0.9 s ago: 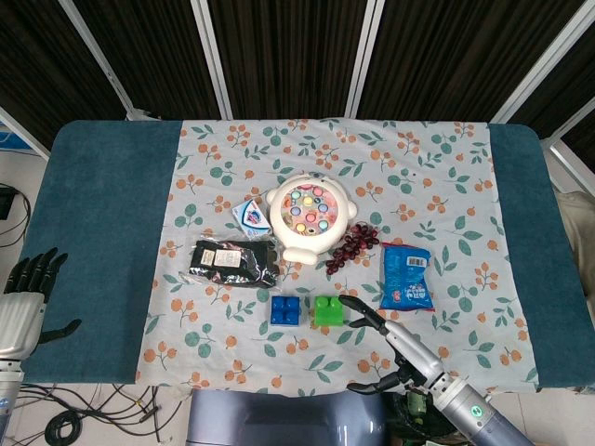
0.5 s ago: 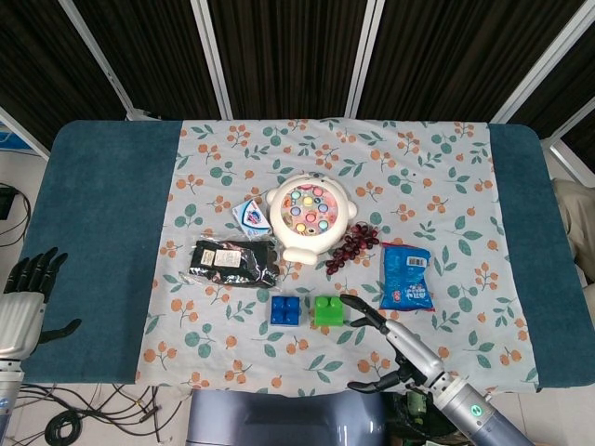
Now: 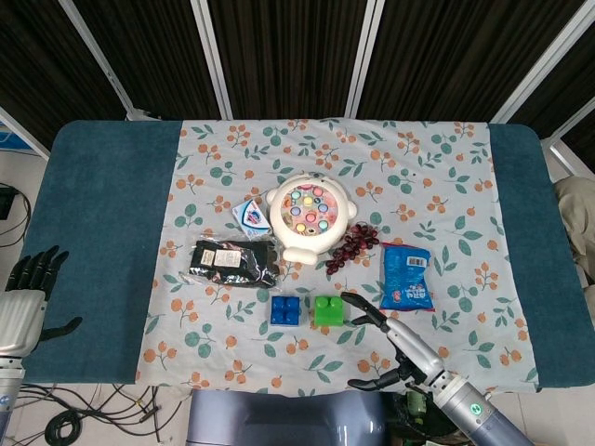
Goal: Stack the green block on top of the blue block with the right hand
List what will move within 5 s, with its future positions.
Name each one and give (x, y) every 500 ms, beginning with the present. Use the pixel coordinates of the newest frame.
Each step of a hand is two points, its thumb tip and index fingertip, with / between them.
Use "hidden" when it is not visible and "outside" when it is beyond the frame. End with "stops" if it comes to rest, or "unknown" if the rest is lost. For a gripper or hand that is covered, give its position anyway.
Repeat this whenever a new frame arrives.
green block: (328, 311) (328, 311) (328, 311) (328, 311) (328, 311) (327, 312) (321, 310) (305, 301) (290, 298) (284, 297) (284, 296)
right robot hand: (348, 382)/(340, 295) (345, 371)/(336, 290) (343, 340)/(323, 278) (327, 334)/(309, 283) (325, 332)/(311, 289) (324, 330)/(313, 293) (318, 326)/(308, 294) (303, 317)/(293, 283) (288, 314)/(278, 279) (282, 314)/(273, 278) (282, 313)/(272, 277)

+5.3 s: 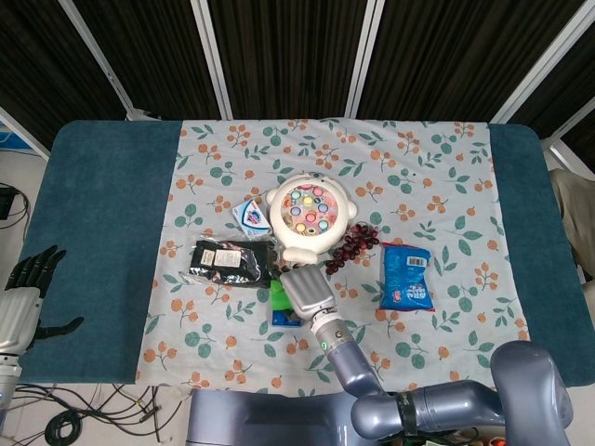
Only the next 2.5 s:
right robot hand: (284, 312)/(273, 276) (288, 316)/(277, 280) (290, 317)/(278, 278) (294, 317)/(276, 262) (324, 312)/(306, 249) (412, 318)/(408, 251)

